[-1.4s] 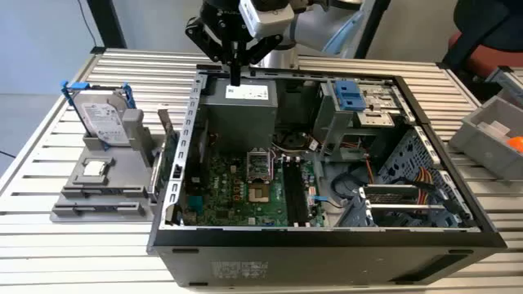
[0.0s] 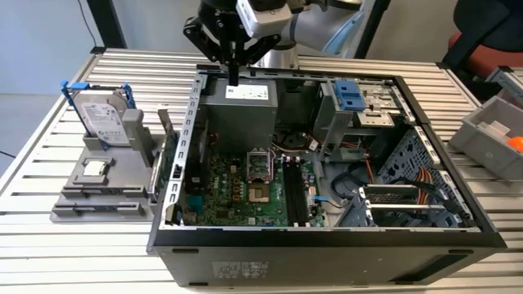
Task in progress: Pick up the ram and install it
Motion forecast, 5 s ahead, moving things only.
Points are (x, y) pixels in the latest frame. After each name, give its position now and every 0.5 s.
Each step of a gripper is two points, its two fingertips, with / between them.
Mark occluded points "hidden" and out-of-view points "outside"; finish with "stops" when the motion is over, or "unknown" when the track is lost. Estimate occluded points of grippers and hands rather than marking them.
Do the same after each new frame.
gripper: (235, 83)/(235, 83) (234, 83)/(234, 83) (232, 83)/(232, 83) (232, 83)/(232, 83) (229, 82)/(229, 82) (227, 82)/(227, 82) (226, 82)/(226, 82) (226, 82)/(226, 82) (225, 82)/(225, 82) stops

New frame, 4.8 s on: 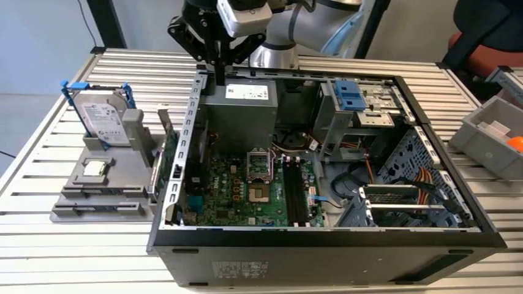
gripper: (222, 82)/(222, 82) (220, 82)/(220, 82) (217, 82)/(217, 82) (215, 82)/(215, 82) (213, 82)/(213, 82) (210, 82)/(210, 82) (207, 82)/(207, 82) (205, 82)/(205, 82) (202, 82)/(202, 82) (200, 81)/(200, 81) (198, 81)/(198, 81)

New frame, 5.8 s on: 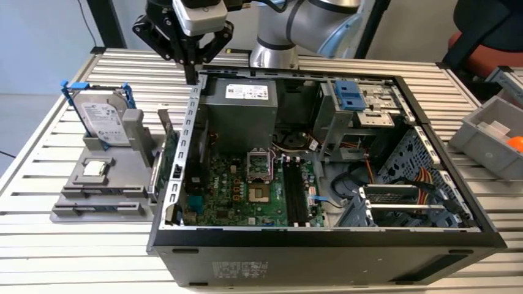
gripper: (194, 81)/(194, 81) (191, 81)/(191, 81) (187, 81)/(187, 81) (184, 81)/(184, 81) (181, 81)/(181, 81) (179, 81)/(179, 81) (177, 81)/(177, 81) (175, 81)/(175, 81) (173, 81)/(173, 81) (170, 80)/(170, 80) (168, 80)/(168, 80)

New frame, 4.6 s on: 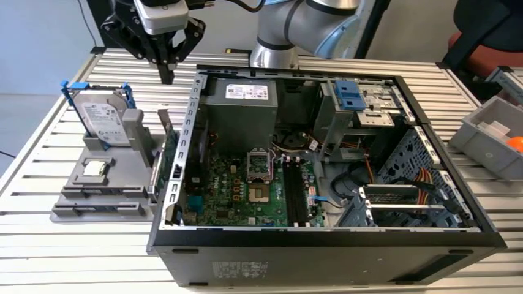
gripper: (169, 80)/(169, 80) (167, 80)/(167, 80) (165, 80)/(165, 80) (162, 80)/(162, 80) (160, 80)/(160, 80) (159, 80)/(159, 80) (156, 80)/(156, 80) (152, 80)/(152, 80) stops

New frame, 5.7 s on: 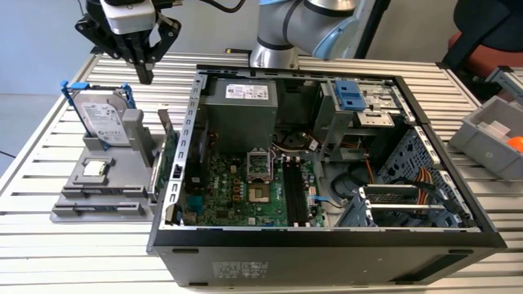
gripper: (148, 80)/(148, 80) (148, 80)/(148, 80) (145, 80)/(145, 80) (139, 80)/(139, 80) (132, 80)/(132, 80) (127, 80)/(127, 80) (121, 79)/(121, 79) (115, 79)/(115, 79) (109, 79)/(109, 79) (104, 79)/(104, 79) (99, 79)/(99, 79)

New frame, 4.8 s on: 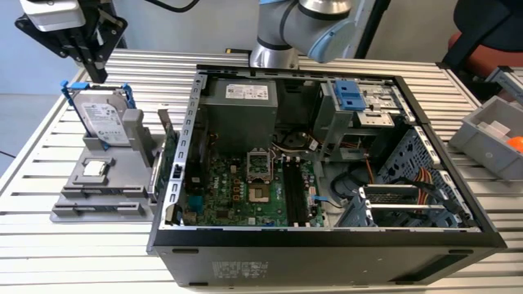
gripper: (101, 79)/(101, 79) (96, 79)/(96, 79) (91, 78)/(91, 78) (86, 78)/(86, 78) (83, 78)/(83, 78) (82, 78)/(82, 78) (82, 78)/(82, 78) (81, 80)/(81, 80) (80, 82)/(80, 82) (79, 84)/(79, 84) (77, 87)/(77, 87)

